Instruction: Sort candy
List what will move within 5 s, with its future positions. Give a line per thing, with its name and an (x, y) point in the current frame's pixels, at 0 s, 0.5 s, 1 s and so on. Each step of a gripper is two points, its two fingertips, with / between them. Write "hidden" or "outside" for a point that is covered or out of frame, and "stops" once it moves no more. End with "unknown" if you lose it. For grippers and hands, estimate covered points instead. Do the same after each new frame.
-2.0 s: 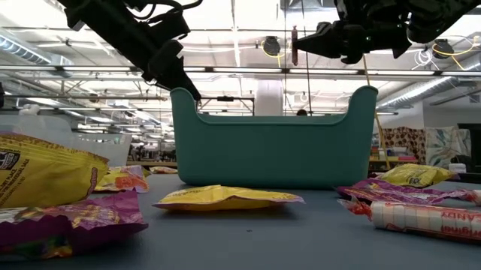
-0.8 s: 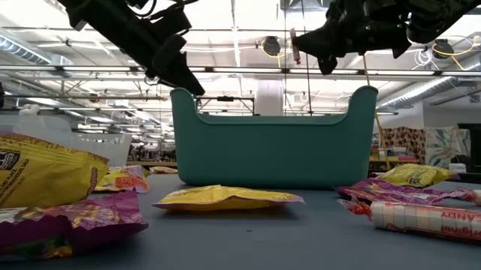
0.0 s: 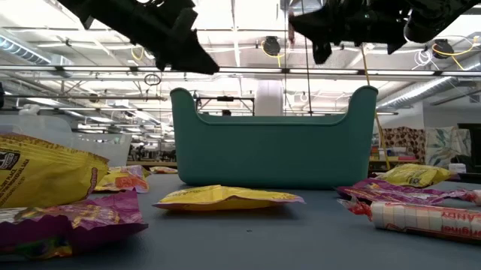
small red-wrapped candy roll: (292, 27) (268, 16) (258, 24) (255, 29) (255, 31) (254, 35) (249, 46) (184, 58) (92, 92) (74, 102) (56, 111)
robot's left gripper: (215, 71)/(219, 68) (234, 51)/(237, 46) (246, 45)/(252, 34) (254, 48)/(260, 39) (258, 47)/(263, 41) (260, 46)/(261, 44) (251, 60)/(253, 58) (184, 70)/(186, 67) (80, 103)/(83, 100) (61, 112)/(65, 111) (48, 121)/(53, 120)
robot's right gripper: (290, 16)/(289, 18) (268, 5)/(267, 7) (256, 23)/(256, 25) (256, 24)/(256, 26) (256, 27)/(255, 28) (255, 28)/(255, 31) (255, 45)/(254, 55) (256, 68)/(257, 77) (257, 77)/(258, 83) (258, 81)/(259, 88) (259, 85)/(259, 91)

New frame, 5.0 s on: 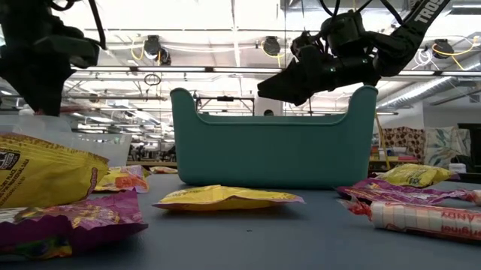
robot's left gripper: (48, 121)/(53, 120) (57, 122)/(71, 120) (143, 83)/(150, 84) (168, 112)/(179, 111) (181, 135)/(194, 134) (192, 138)/(204, 137) (188, 147)/(201, 147) (186, 160)/(201, 159) (183, 172)/(198, 173) (188, 173)/(192, 173) (189, 161)/(192, 161)
robot's right gripper: (259, 85)/(259, 91) (264, 78)/(263, 84) (288, 53)/(285, 59) (286, 57)/(287, 60) (286, 59)/(288, 61) (282, 68)/(284, 70) (279, 70)/(284, 71) stops

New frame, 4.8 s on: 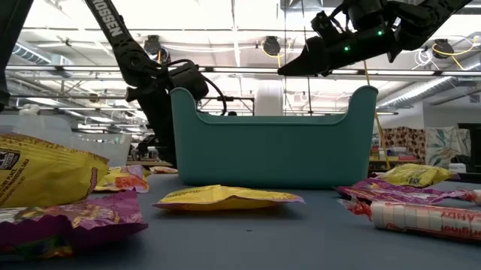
small red-wrapped candy roll: hidden hidden hidden hidden (170, 25) (166, 19) (167, 19) (166, 21) (166, 24) (159, 38) (117, 92)
robot's left gripper: (189, 170)/(192, 170) (179, 144)/(183, 145) (190, 87)/(192, 87) (186, 50)/(186, 48) (171, 25)/(170, 22) (168, 20)/(167, 20) (168, 20)/(167, 21) (169, 25)/(168, 23) (168, 26)/(168, 21) (165, 39)/(164, 36) (124, 95)/(124, 93)
robot's right gripper: (279, 70)/(284, 71) (281, 75)/(285, 77) (282, 80)/(285, 82) (287, 91)/(289, 93) stops

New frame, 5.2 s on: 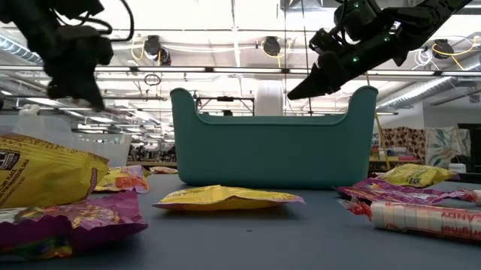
small red-wrapped candy roll: (89, 104) (77, 121) hidden hidden hidden hidden hidden hidden hidden hidden hidden
robot's left gripper: (100, 110)/(101, 108) (78, 124)/(82, 121) (87, 122)/(94, 117) (143, 78)/(146, 70) (181, 75)/(184, 70) (198, 82)/(202, 78) (205, 88)/(208, 84) (206, 86)/(209, 82) stops
robot's right gripper: (288, 94)/(289, 95) (288, 93)/(289, 94) (290, 84)/(292, 87) (320, 87)/(327, 85) (337, 124)/(346, 121) (354, 150)/(364, 147) (363, 155)/(374, 151) (370, 160)/(382, 157) (374, 171)/(385, 165) (375, 173)/(386, 169) (374, 175)/(380, 174)

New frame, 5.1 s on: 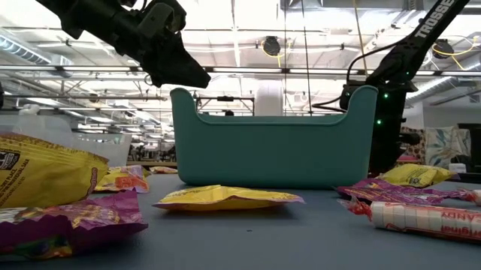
small red-wrapped candy roll: hidden hidden hidden hidden hidden (313, 64) (297, 26) (287, 5) (284, 7) (278, 19) (272, 30)
robot's left gripper: (207, 84)/(209, 79) (207, 84)/(209, 79) (207, 85)/(209, 79) (207, 85)/(209, 79) (207, 85)/(209, 80) (214, 71)/(216, 65) (226, 33)/(229, 23) (227, 9)/outside (227, 1)/outside stops
robot's right gripper: (373, 175)/(379, 174) (373, 173)/(373, 173) (368, 164)/(370, 164) (365, 179)/(375, 176) (364, 174)/(365, 174) (325, 100)/(326, 101) (292, 15)/(292, 17) (283, 2)/(282, 3) outside outside (276, 12)/(276, 15)

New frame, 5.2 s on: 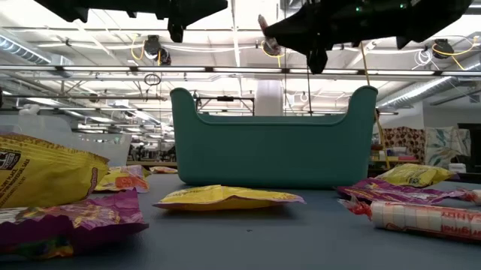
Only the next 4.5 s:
small red-wrapped candy roll: (269, 35) (267, 18) (268, 10) (268, 9) (268, 11) (264, 16) (222, 43) (157, 82) (91, 122) hidden
robot's left gripper: (227, 1)/outside (227, 3)/outside outside outside outside outside (238, 22)/(240, 19) (156, 77)/(157, 76) (103, 126)/(105, 126) (97, 135)/(103, 134)
robot's right gripper: (267, 32)/(267, 35) (265, 11)/(265, 14) (267, 2)/(266, 4) (267, 2)/(266, 4) (266, 8)/(266, 10) (266, 14)/(265, 20) (268, 33)/(266, 41) (280, 29)/(277, 38) stops

